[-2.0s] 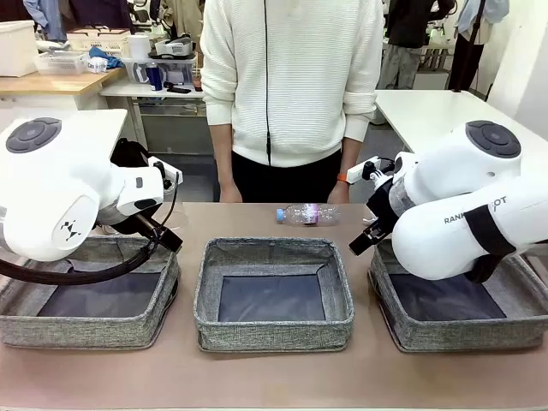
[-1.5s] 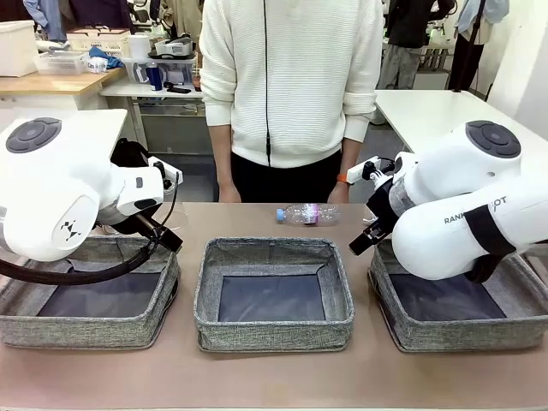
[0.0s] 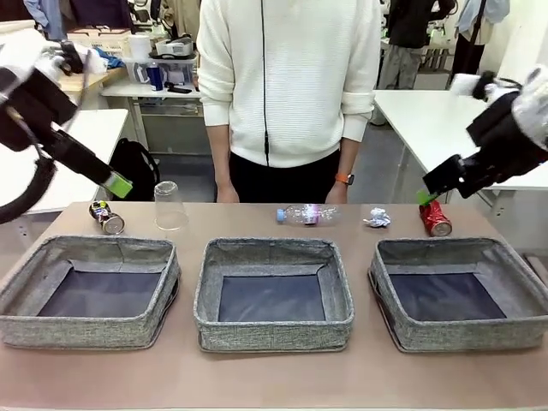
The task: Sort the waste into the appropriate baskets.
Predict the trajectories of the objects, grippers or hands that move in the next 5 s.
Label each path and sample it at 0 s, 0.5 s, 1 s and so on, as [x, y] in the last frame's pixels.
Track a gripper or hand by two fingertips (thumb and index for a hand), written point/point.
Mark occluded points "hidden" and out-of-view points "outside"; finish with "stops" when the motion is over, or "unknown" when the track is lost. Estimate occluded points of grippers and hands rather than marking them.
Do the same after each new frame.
hand on the right: [327, 210]/[333, 222] [327, 210]/[333, 222] [325, 207]/[331, 218] [314, 193]/[321, 204] [300, 162]/[313, 186] [291, 143]/[308, 175] stops
robot's left gripper: [120, 189]/[102, 173] outside/[35, 149] outside outside stops
robot's right gripper: [460, 193]/[422, 195] [501, 177]/[502, 132] [498, 175]/[523, 114] [519, 172]/[546, 109] [517, 171]/[543, 108] [517, 171]/[543, 108] [485, 183]/[489, 128] [386, 200]/[356, 188] [394, 199]/[365, 186] [364, 177]/[353, 191] [348, 176]/[344, 194]

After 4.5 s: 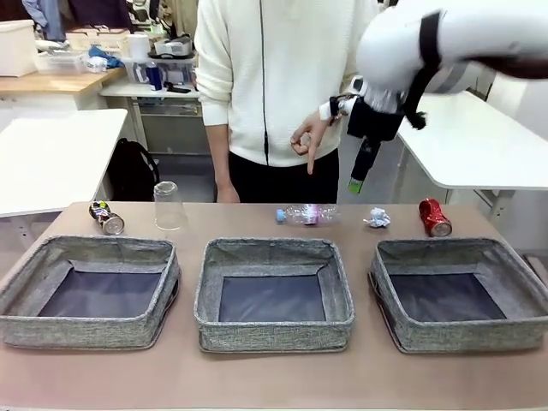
clear plastic bottle with blue cap: [308, 214] [308, 214] [308, 214] [308, 214] [308, 214] [308, 214] [307, 216] [311, 208] [327, 189] [352, 167] [342, 164]
hand on the right: [292, 142]/[310, 174] [292, 141]/[310, 172] [291, 140]/[308, 172] [291, 141]/[308, 173] [291, 142]/[308, 173] [291, 142]/[308, 173] [289, 141]/[307, 173] [289, 141]/[307, 173] [292, 147]/[303, 173] [303, 169]/[296, 181] [308, 180]/[305, 192]
robot's right gripper: [364, 177]/[353, 191] [348, 176]/[344, 194] [332, 193]/[334, 213] [326, 190]/[331, 212] [320, 202]/[326, 222] [316, 213]/[321, 225] [318, 216]/[322, 227] [321, 219]/[323, 223] [336, 210]/[336, 210] [377, 190]/[377, 190] [363, 195]/[363, 195]

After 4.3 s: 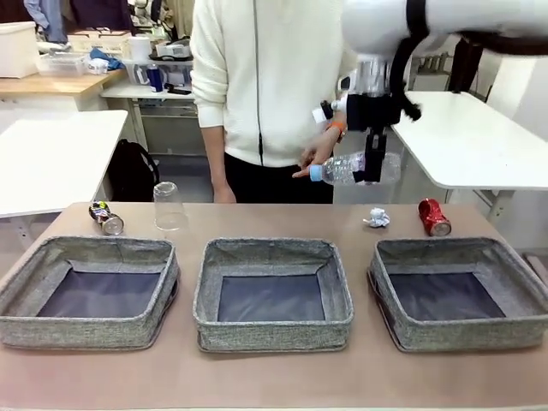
clear plastic bottle with blue cap: [356, 169] [346, 165] [336, 162] [326, 159] [316, 156] [312, 136] [283, 84] [267, 63] [259, 54] stops
hand on the left: [234, 211]/[228, 223] [233, 211]/[227, 223] [232, 211]/[226, 223] [231, 212]/[225, 224] [230, 212]/[225, 224] [233, 212]/[227, 224] [233, 212]/[227, 223] [232, 212]/[226, 223] [233, 210]/[227, 222] [241, 203]/[235, 213] [250, 196]/[244, 204]
hand on the right: [301, 164]/[293, 176] [306, 176]/[301, 188] [311, 187]/[310, 199] [316, 198]/[319, 210] [322, 209]/[327, 221] stops
robot's right gripper: [371, 191]/[371, 191] [360, 194]/[360, 194] [330, 185]/[330, 185] [327, 184]/[327, 184] [325, 183]/[325, 183] [316, 168]/[316, 168] [285, 122]/[285, 122] [253, 90]/[253, 90] stops

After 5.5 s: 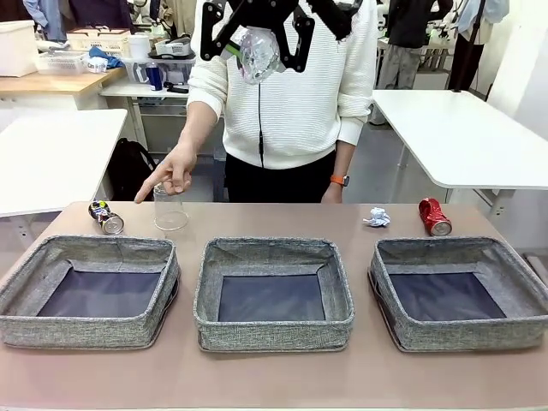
clear plastic bottle with blue cap: [259, 54] [259, 54] [215, 115] [171, 176] [128, 237] [113, 242] [101, 249] [113, 279] [93, 305] stops
hand on the left: [170, 189]/[136, 202] [168, 190]/[134, 204] [168, 191]/[134, 204] [168, 191]/[134, 204] [168, 192]/[134, 205] [169, 192]/[136, 205] [170, 192]/[136, 205] [170, 191]/[137, 205] [172, 189]/[140, 203] [231, 182]/[226, 190] [232, 191]/[231, 199]
hand on the right: [323, 210]/[329, 222] [322, 210]/[328, 222] [322, 210]/[328, 222] [321, 210]/[327, 222] [321, 210]/[327, 222] [321, 210]/[327, 222] [321, 210]/[327, 222] [320, 210]/[326, 222] [320, 209]/[326, 221] [314, 208]/[320, 220] [308, 207]/[314, 219]
robot's right gripper: [253, 92]/[253, 92] [253, 92]/[253, 92] [239, 108]/[239, 108] [158, 220]/[158, 220] [145, 264]/[145, 264] [129, 274]/[129, 274] [126, 260]/[115, 269] [129, 259]/[111, 275] [134, 249]/[101, 274] [165, 225]/[120, 238] [264, 257]/[211, 249]

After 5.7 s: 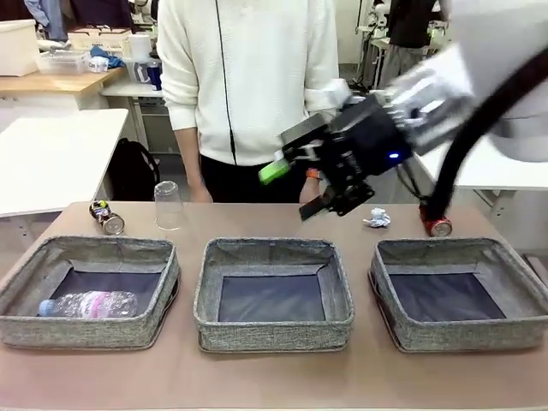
hand on the left: [211, 209]/[205, 220] [210, 210]/[204, 222] [222, 210]/[216, 222] [232, 210]/[226, 222] [234, 208]/[228, 220] [175, 134]/[164, 126] [149, 176]/[121, 190] stops
hand on the right: [301, 205]/[307, 217] [307, 206]/[313, 218] [316, 206]/[322, 218] [324, 206]/[330, 218] [323, 207]/[329, 219] [320, 208]/[326, 220] stops
robot's left gripper: outside outside outside outside outside outside outside outside [18, 145]/[6, 176] [61, 171]/[30, 191] [64, 184]/[24, 203]
robot's right gripper: [301, 213]/[267, 172] [423, 155]/[430, 89] [510, 187]/[537, 124] [497, 178]/[520, 115] stops

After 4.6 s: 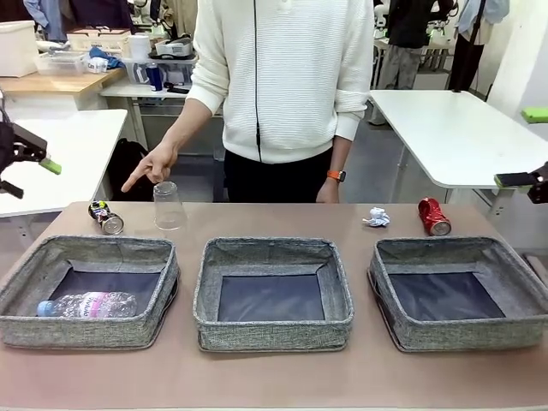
crushed black can: [106, 218] [106, 218] [106, 218] [106, 218] [106, 218] [106, 218] [106, 218] [104, 218] [103, 219] [87, 193] [72, 166]
hand on the left: [152, 178]/[123, 190] [152, 178]/[122, 190] [152, 178]/[123, 190] [152, 178]/[123, 190] [152, 178]/[124, 191] [152, 179]/[124, 192] [151, 180]/[124, 193] [151, 180]/[123, 193] [150, 180]/[123, 193] [162, 186]/[141, 193] [174, 192]/[159, 193]
robot's left gripper: [60, 171]/[28, 192] [63, 190]/[23, 209] [102, 206]/[63, 221] [102, 205]/[63, 219] [112, 206]/[76, 218] [118, 210]/[84, 222] [119, 215]/[85, 227] [108, 222]/[100, 225] [111, 219]/[99, 224] [107, 216]/[96, 221] [74, 165]/[61, 170]

